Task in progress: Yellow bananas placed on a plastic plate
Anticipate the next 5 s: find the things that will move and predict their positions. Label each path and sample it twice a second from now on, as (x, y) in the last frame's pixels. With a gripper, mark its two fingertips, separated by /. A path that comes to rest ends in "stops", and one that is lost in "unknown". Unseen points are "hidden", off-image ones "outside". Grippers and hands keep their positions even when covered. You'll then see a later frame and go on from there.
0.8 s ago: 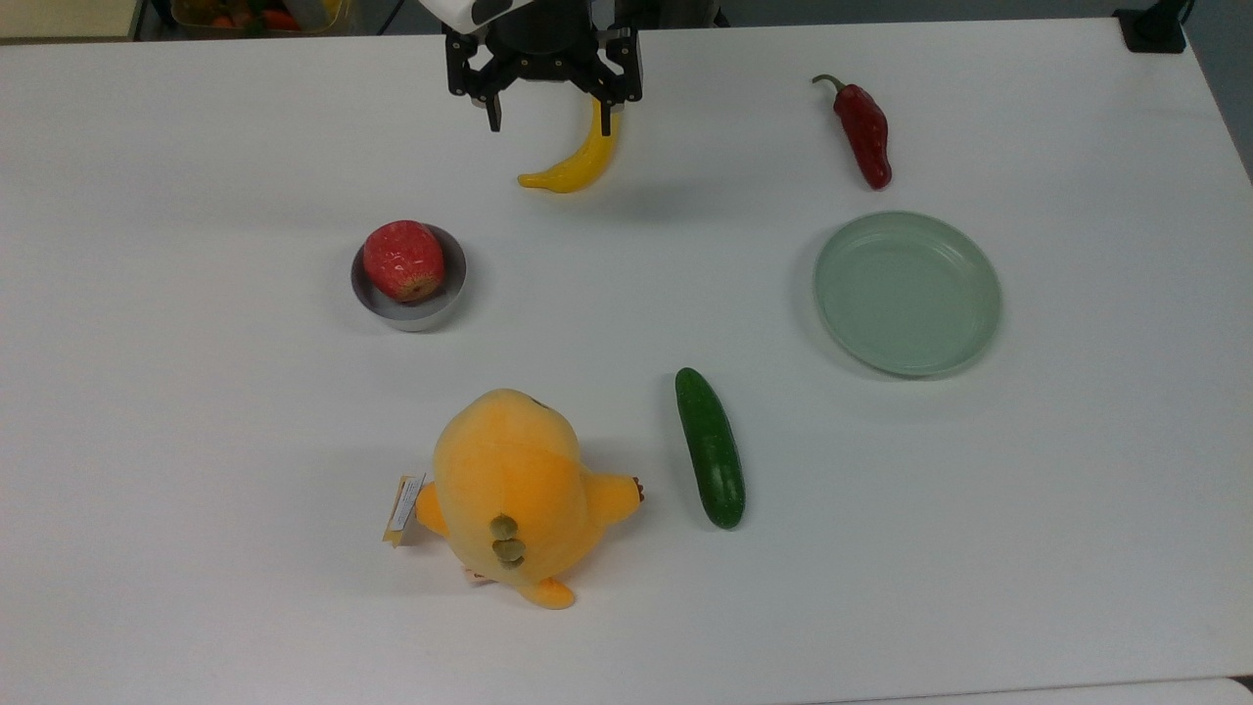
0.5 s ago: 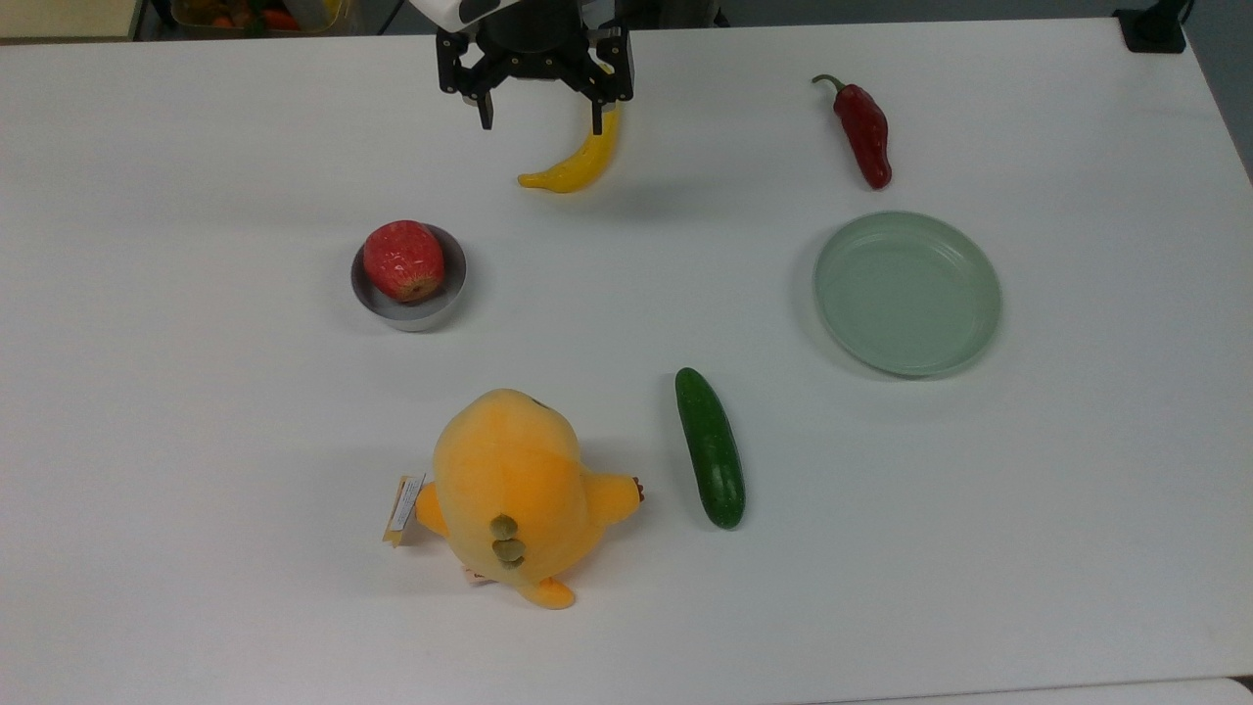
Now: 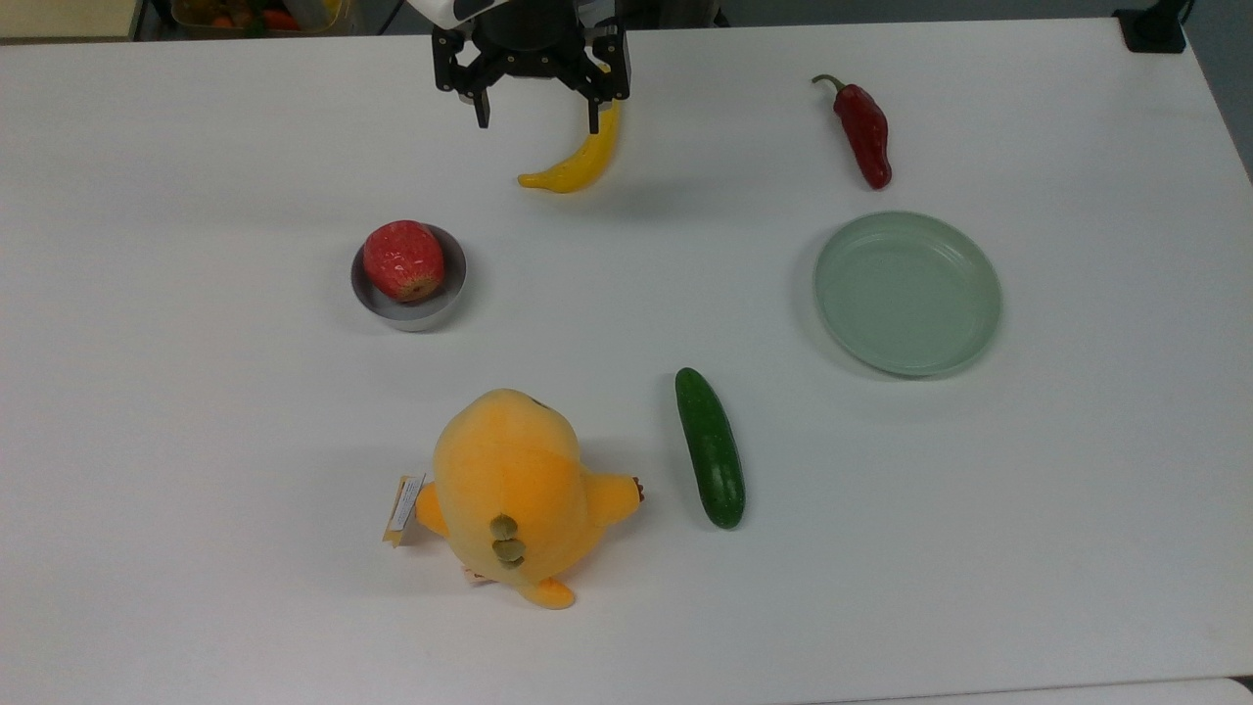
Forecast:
yellow banana: (589, 147) (589, 147) (589, 147) (589, 147) (589, 147) (589, 147) (589, 151) (591, 160) (595, 167) (618, 180) (765, 202)
gripper: (486, 121)/(587, 126) (528, 121)/(627, 122) (558, 74)/(649, 78) (548, 75)/(629, 81) (550, 108)/(627, 115) (556, 141)/(631, 148) (576, 149)/(618, 153) (589, 156)/(612, 158) (593, 169)/(617, 171) (618, 185)/(645, 188) (769, 208)/(798, 211)

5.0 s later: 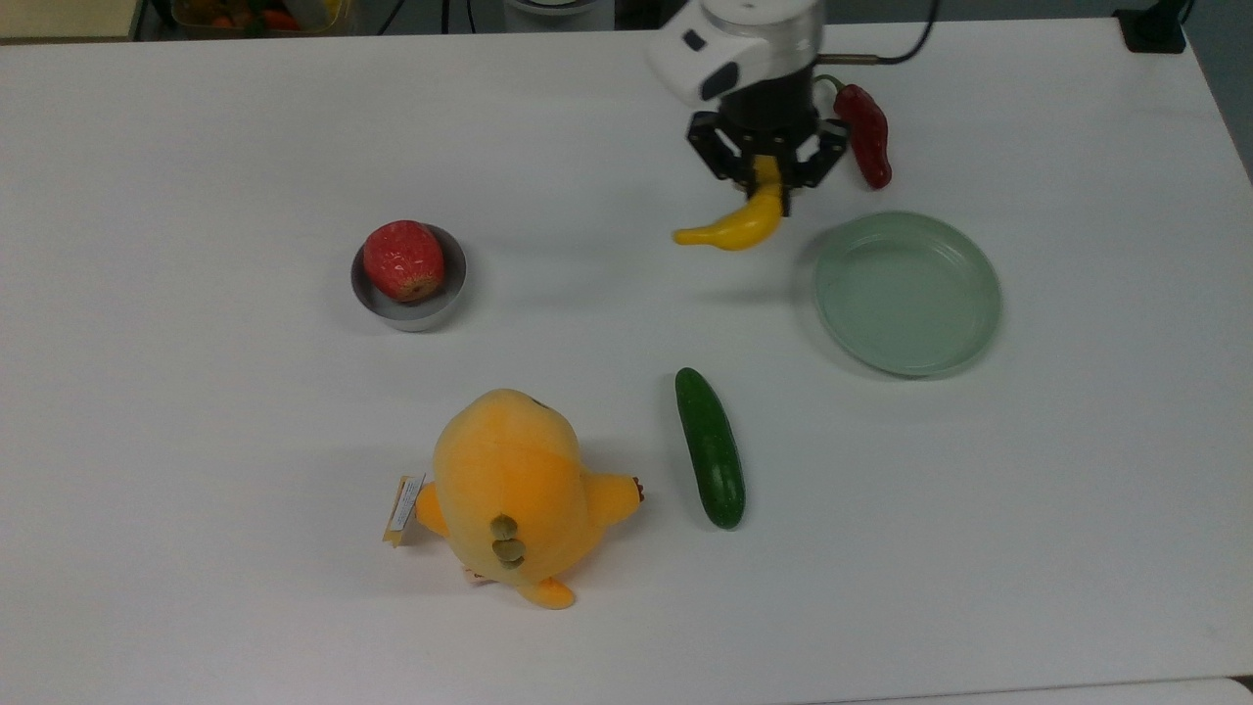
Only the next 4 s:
yellow banana: (756, 200) (917, 242) (935, 279) (932, 311) (927, 309) stops
gripper: (760, 207)/(788, 209) (911, 242)/(940, 244) (935, 280)/(965, 284) (897, 280)/(989, 290) (836, 232)/(935, 245) (704, 139)/(802, 142) (551, 102)/(651, 118) (483, 119)/(580, 141) (497, 130)/(592, 150)

